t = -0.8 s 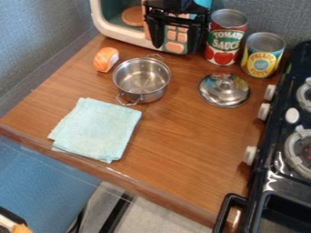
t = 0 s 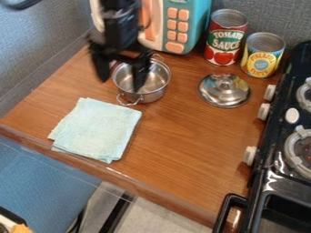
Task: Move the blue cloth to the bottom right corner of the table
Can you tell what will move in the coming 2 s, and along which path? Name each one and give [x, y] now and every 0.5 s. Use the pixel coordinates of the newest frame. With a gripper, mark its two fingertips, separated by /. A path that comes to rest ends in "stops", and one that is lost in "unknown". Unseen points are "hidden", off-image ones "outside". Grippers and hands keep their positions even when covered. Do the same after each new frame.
light blue cloth: [96, 129] [96, 129] [98, 128] [115, 134] [126, 138]
black robot gripper: [104, 81]/[137, 92] [70, 120]/[101, 130] [74, 132]/[104, 142] [91, 137]/[121, 150] [101, 139]/[131, 154]

